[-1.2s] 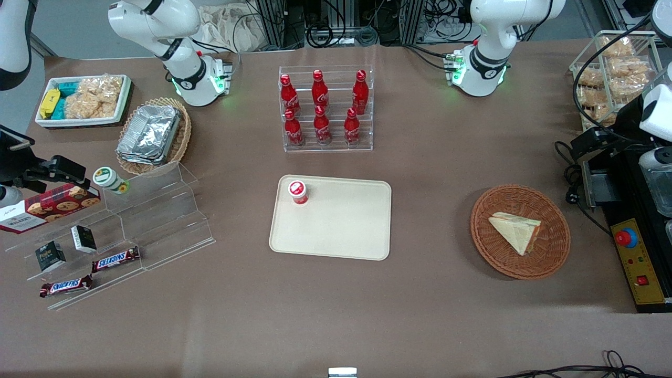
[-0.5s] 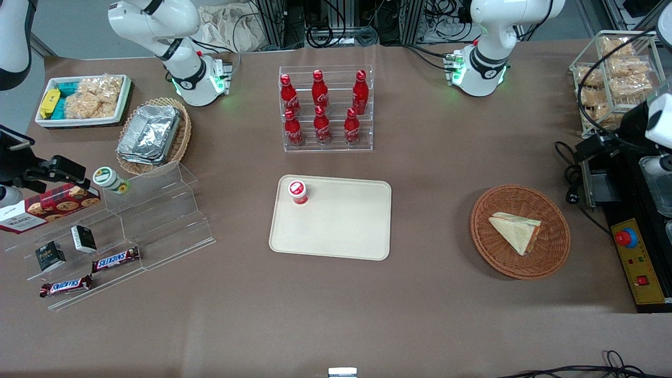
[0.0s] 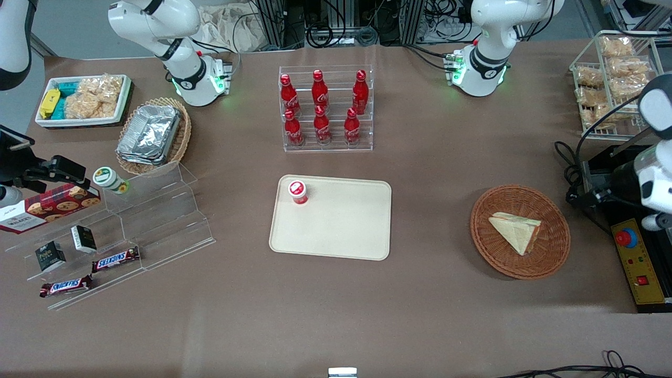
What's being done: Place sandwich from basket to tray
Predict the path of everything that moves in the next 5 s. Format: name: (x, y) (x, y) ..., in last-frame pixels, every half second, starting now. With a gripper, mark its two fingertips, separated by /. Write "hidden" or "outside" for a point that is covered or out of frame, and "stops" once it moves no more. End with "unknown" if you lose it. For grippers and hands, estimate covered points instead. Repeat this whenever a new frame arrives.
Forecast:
wrapped triangular sandwich: (517, 231) (517, 231) (517, 231) (517, 231) (520, 233) (544, 199) (513, 159) (441, 142) hidden hidden hidden
gripper: (576, 212)/(604, 197) (545, 240)/(566, 224) (526, 249)/(546, 233) (522, 247)/(534, 237) (531, 246)/(536, 243) (560, 216)/(566, 214) (524, 170)/(531, 167) (426, 160)/(432, 158) (375, 204)/(380, 202) (368, 214)/(373, 213) (366, 213)/(374, 212)

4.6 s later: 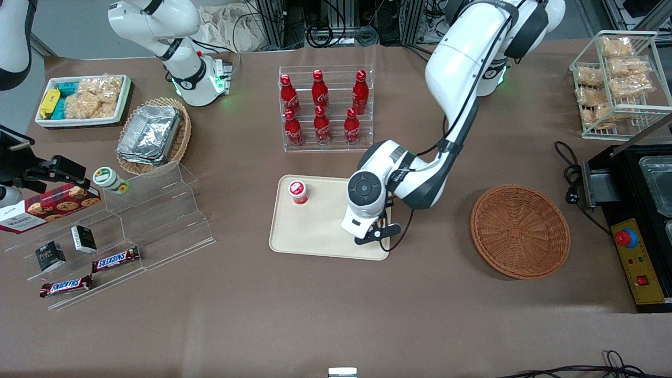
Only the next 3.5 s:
gripper: (369, 215)/(374, 213) (365, 214)/(375, 211) (352, 224)/(379, 212) (391, 232)/(418, 209) (489, 222)/(515, 195) (546, 205)/(583, 190) (565, 191)/(605, 184) (570, 168)/(610, 162)

